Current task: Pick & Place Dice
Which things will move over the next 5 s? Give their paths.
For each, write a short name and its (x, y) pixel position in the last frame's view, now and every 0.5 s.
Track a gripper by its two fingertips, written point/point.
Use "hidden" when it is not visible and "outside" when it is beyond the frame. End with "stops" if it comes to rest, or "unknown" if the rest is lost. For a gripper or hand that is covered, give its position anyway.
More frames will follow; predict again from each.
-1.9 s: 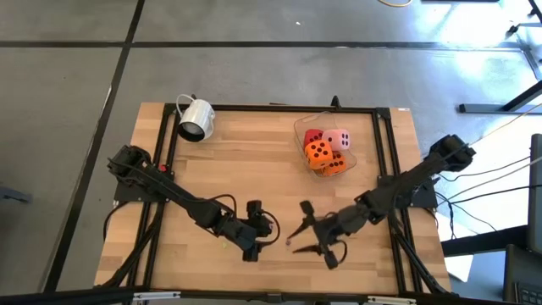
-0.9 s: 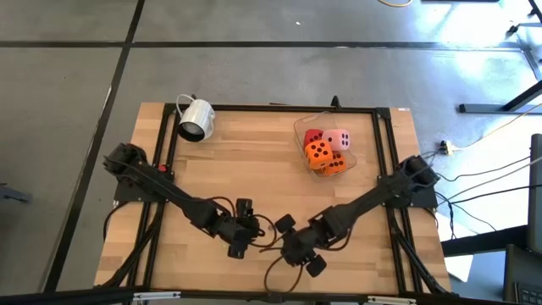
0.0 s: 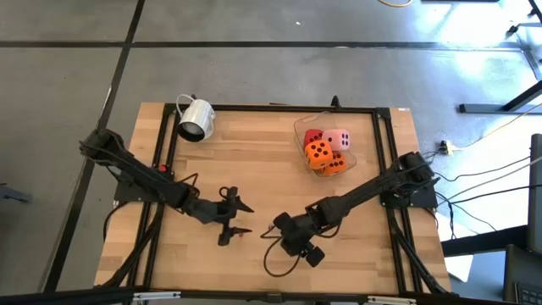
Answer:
robot's right gripper: (290, 255)/(283, 247) (289, 249)/(282, 241) (291, 243)/(285, 235) (287, 250)/(281, 241) (285, 253)/(278, 245) (289, 246)/(283, 238) (291, 246)/(285, 238) (289, 243)/(286, 238) (288, 241)/(286, 237) (287, 239)/(286, 236) (289, 210)/(289, 206)

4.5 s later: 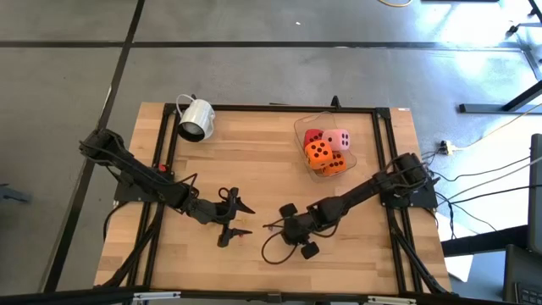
robot's right gripper: (287, 239)/(286, 236) (289, 210)/(289, 206) (312, 176)/(313, 173) (333, 159)/(335, 157) (351, 156)/(353, 154) (349, 156)/(352, 154) (339, 158)/(341, 156) (337, 157)/(340, 154) (334, 161)/(340, 156) (333, 156)/(340, 151) (328, 159)/(334, 152)

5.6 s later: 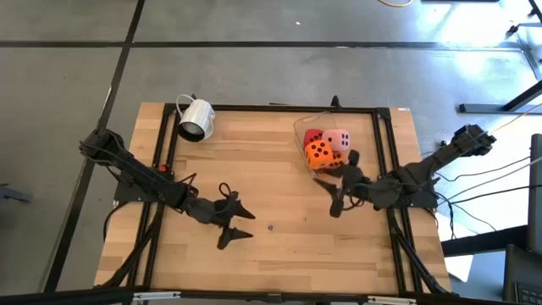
robot's left gripper: (255, 220)/(252, 236) (256, 203)/(259, 215) (257, 206)/(257, 222) (257, 211)/(256, 227) (257, 214)/(255, 231) (252, 210)/(248, 229) stops
robot's right gripper: (313, 178)/(317, 170) (300, 197)/(301, 188) (280, 216)/(280, 206) (287, 239)/(283, 228) (262, 249)/(260, 239) (263, 237)/(264, 229) (267, 230)/(269, 222) stops

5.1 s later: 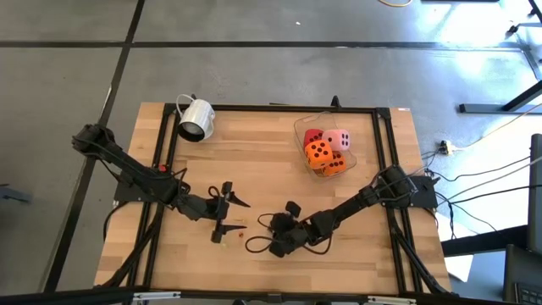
small purple die: hidden hidden hidden hidden (326, 175) (343, 158) (358, 146) (358, 147) (358, 144) hidden hidden
robot's right gripper: (269, 228)/(271, 222) (269, 232)/(271, 229) (262, 244)/(263, 240) (280, 222)/(282, 219) (317, 186)/(320, 183) (342, 159)/(345, 156) (358, 146)/(360, 144) (358, 148)/(360, 146) (359, 144)/(362, 142) (342, 149)/(344, 147) (334, 153)/(336, 150)

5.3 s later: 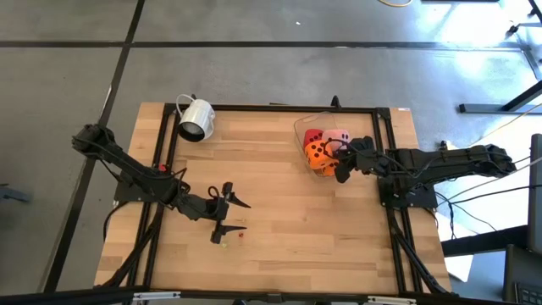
robot's right gripper: (333, 154)/(336, 151) (333, 154)/(336, 151) (332, 155)/(337, 150) (332, 155)/(338, 150) (333, 152)/(339, 149) (333, 150)/(339, 150) (333, 149)/(338, 151) (330, 148)/(334, 151) (329, 150)/(335, 150) (328, 145)/(333, 142) (325, 163)/(328, 155)

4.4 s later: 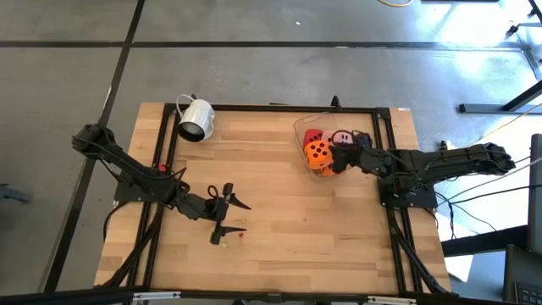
robot's left gripper: (251, 212)/(247, 230) (249, 215)/(245, 232) (229, 217)/(232, 232) (215, 237)/(223, 249) (218, 238)/(226, 250) (216, 238)/(225, 250) (217, 237)/(226, 248) (217, 236)/(227, 248) (221, 237)/(230, 249) (220, 238)/(229, 250) (220, 242)/(227, 251)
robot's right gripper: (329, 147)/(335, 143) (325, 157)/(329, 150) (317, 181)/(320, 173) (312, 195)/(313, 185) (320, 210)/(320, 198) (322, 213)/(321, 202) stops

